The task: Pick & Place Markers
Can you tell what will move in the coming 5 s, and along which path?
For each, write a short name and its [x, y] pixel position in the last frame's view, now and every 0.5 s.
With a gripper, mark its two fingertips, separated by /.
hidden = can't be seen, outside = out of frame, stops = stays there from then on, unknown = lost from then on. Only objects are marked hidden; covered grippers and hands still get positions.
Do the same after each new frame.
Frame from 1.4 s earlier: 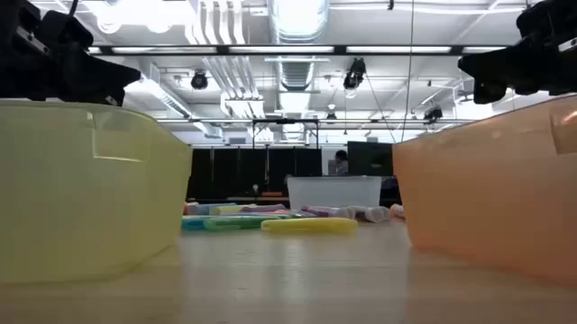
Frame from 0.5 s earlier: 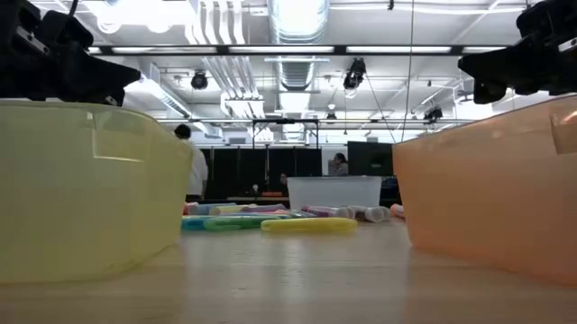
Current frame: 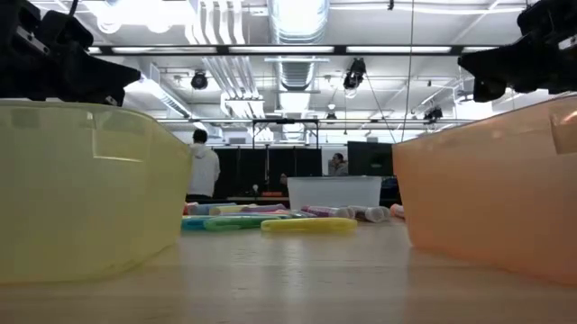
orange marker: [406, 212] [406, 212] [406, 212] [406, 213] [406, 213] [406, 213] [415, 196] [440, 151] [464, 107] [534, 92] hidden
robot's left gripper: [135, 86]/[135, 86] [130, 1]/[130, 1] outside outside outside outside outside stops
robot's right gripper: [459, 54]/[457, 55] outside [432, 44]/[432, 47] [397, 120]/[401, 123] [397, 185]/[424, 186] [400, 214]/[424, 212] [412, 217]/[416, 216] [418, 189]/[421, 189] [423, 113]/[424, 116] [573, 81]/[564, 88] outside

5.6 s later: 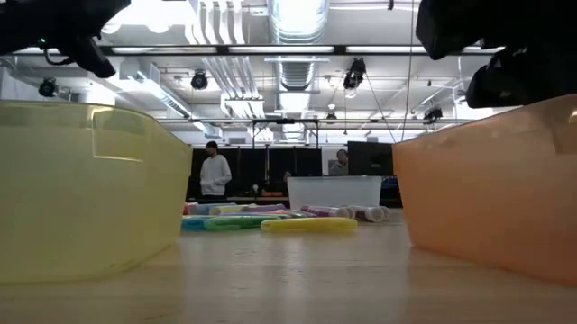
blue highlighter: [213, 209] [213, 209] [213, 209] [213, 209] [213, 209] [214, 208] [214, 206] [251, 183] [296, 153] [321, 156] hidden
robot's left gripper: [138, 3]/[138, 2] [166, 44]/[171, 20] [202, 95]/[216, 77] [225, 138]/[241, 130] [211, 186]/[228, 184] [203, 210]/[218, 211] [207, 207]/[210, 207] [251, 150]/[254, 149] [299, 124]/[301, 124] [315, 157]/[317, 158] [310, 162]/[314, 165]
robot's right gripper: outside/[568, 135] [470, 30]/[464, 57] outside outside outside outside outside outside outside outside outside

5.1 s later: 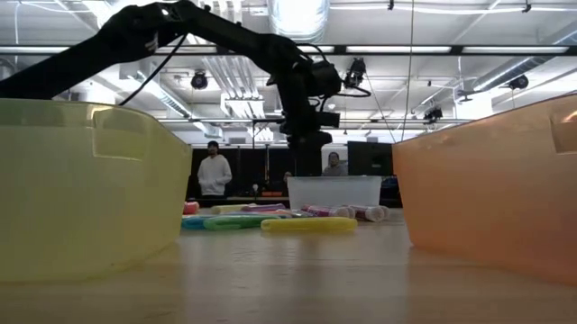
green marker: [369, 212] [369, 212] [369, 212] [369, 212] [369, 212] [369, 212] [369, 212] [371, 212] [374, 212] [384, 180] [399, 125]
robot's left gripper: [306, 163]/[310, 166] [298, 139]/[305, 139] [290, 43]/[298, 33] [225, 35]/[229, 21] [167, 7]/outside outside outside outside stops
robot's right gripper: outside outside outside outside [360, 25]/[371, 40] [376, 136]/[387, 140] [380, 197]/[388, 198] [368, 199]/[380, 201] [366, 214]/[387, 216] [377, 211]/[382, 212] [385, 134]/[388, 137]

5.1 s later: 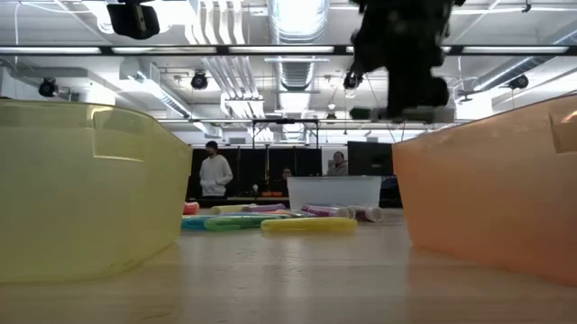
green marker: [402, 114] [485, 103] [534, 124] hidden hidden hidden hidden hidden hidden hidden hidden
red marker: [360, 213] [360, 213] [360, 213] [360, 213] [360, 213] [360, 213] [360, 213] [362, 213] [365, 213] [360, 175] [386, 120]
robot's right gripper: [394, 115]/[396, 118] [519, 85]/[510, 95] outside outside [433, 84]/[441, 104] [359, 118]/[375, 127] [359, 180]/[375, 184] [357, 203]/[371, 206] [362, 221]/[373, 222] [361, 186]/[366, 188] [397, 89]/[398, 94]

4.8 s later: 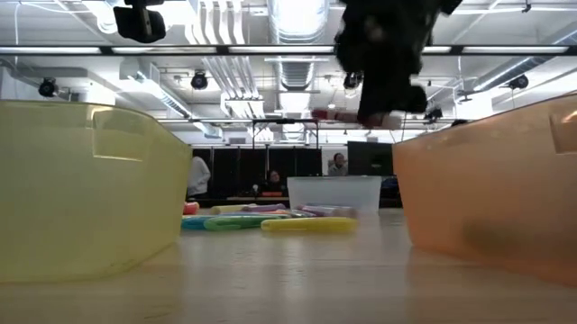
red marker: [356, 118] [431, 122] [506, 127] hidden hidden hidden hidden hidden hidden hidden hidden
black Expo marker: [332, 212] [335, 212] [339, 212] [334, 212] [335, 212] [339, 212] [338, 212] [337, 212] [337, 212] [337, 212] [326, 187]
robot's right gripper: [363, 118]/[365, 122] [473, 63]/[469, 70] outside outside outside outside/[564, 105] [400, 48]/[407, 73] [337, 100]/[355, 112] [330, 178]/[349, 184] [341, 221]/[359, 223] [339, 192]/[344, 193]

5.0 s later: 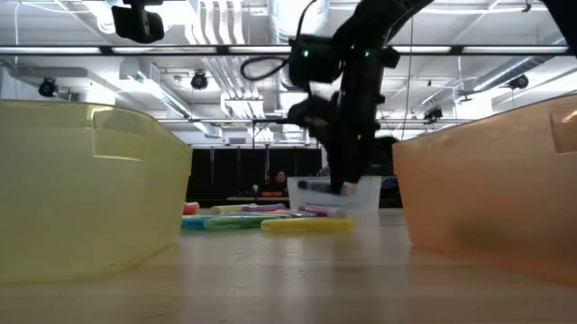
black Expo marker: [326, 187] [370, 100] [454, 85] [530, 86] hidden hidden hidden hidden hidden hidden hidden
robot's right gripper: [339, 192]/[344, 193] [393, 101]/[394, 105] [551, 63]/[541, 70] outside outside outside/[552, 92] [388, 57]/[398, 71] [321, 115]/[338, 127] [306, 175]/[326, 184] [301, 209]/[318, 214] [326, 218]/[334, 219]

